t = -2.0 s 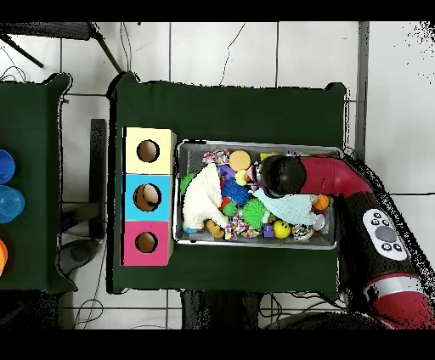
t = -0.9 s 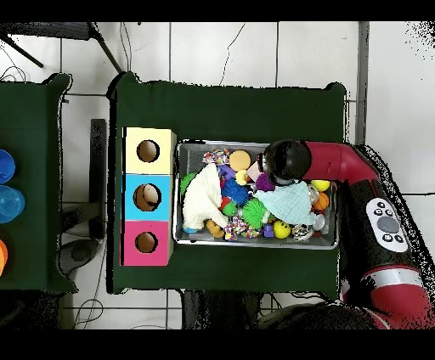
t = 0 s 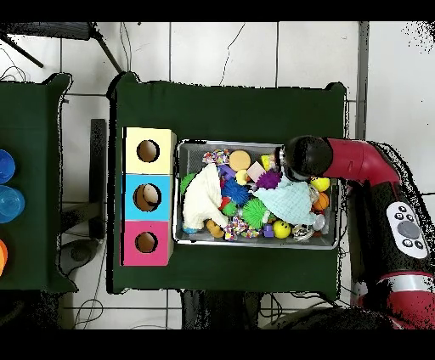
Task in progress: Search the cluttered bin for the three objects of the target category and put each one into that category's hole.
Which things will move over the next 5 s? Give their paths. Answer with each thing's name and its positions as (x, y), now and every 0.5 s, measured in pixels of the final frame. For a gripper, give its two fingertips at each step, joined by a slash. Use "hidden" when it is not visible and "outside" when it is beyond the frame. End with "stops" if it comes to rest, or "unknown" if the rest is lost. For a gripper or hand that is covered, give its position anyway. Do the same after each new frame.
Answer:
gripper: (285, 155)/(298, 154) (285, 155)/(299, 155) (284, 156)/(297, 156) (278, 155)/(291, 154) (277, 157)/(290, 156) (273, 164)/(286, 163) (272, 164)/(285, 163) (271, 166)/(284, 164) stops

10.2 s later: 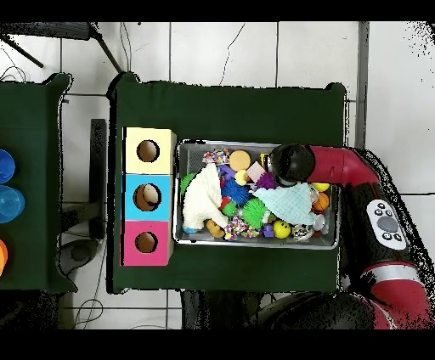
gripper: (274, 162)/(286, 161) (277, 162)/(285, 161) (283, 160)/(284, 160) (283, 160)/(284, 160) (284, 160)/(284, 160) (285, 160)/(285, 160) (286, 158)/(287, 158) (288, 154)/(288, 154) (289, 151)/(289, 151) (284, 152)/(284, 152) (273, 160)/(273, 160)

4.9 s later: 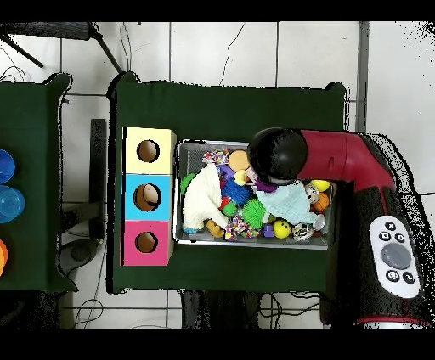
light blue cloth: (285, 197) (280, 198) (273, 200) hidden hidden (262, 202) (259, 203) (256, 205) (252, 206) (246, 206) (239, 206)
gripper: (276, 157)/(276, 157) (259, 168)/(259, 168) (245, 180)/(245, 180) (236, 189)/(236, 189) (224, 191)/(224, 191) (212, 195)/(212, 195) (207, 200)/(207, 200) (208, 205)/(208, 205) (203, 205)/(203, 205) (196, 208)/(196, 208) (187, 212)/(187, 212)

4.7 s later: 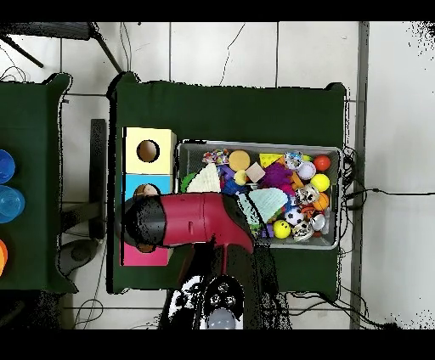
light blue cloth: (243, 206) (237, 206) (229, 205) (220, 203) (217, 202) (216, 202) (216, 202) (216, 201) stops
gripper: (193, 209)/(193, 209) (184, 212)/(184, 212) (175, 210)/(175, 210) (165, 205)/(165, 205) (159, 201)/(159, 201) (159, 201)/(159, 201) (158, 200)/(158, 200) (158, 200)/(158, 200) (158, 194)/(158, 194) (157, 189)/(157, 189) (155, 184)/(155, 184)

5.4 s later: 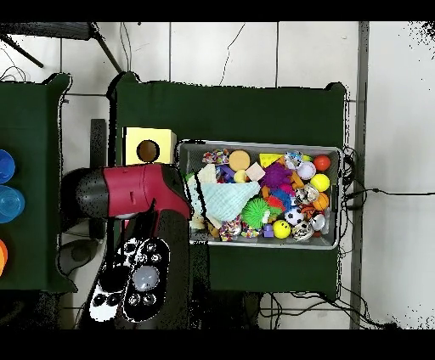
gripper: (155, 184)/(155, 184) (148, 184)/(162, 183) (148, 183)/(162, 182) (149, 181)/(163, 180) (170, 170)/(185, 171) (188, 174)/(202, 175) (184, 175)/(198, 176) (189, 173)/(203, 175) (215, 175)/(229, 177) (231, 175)/(245, 177) (236, 169)/(251, 171)

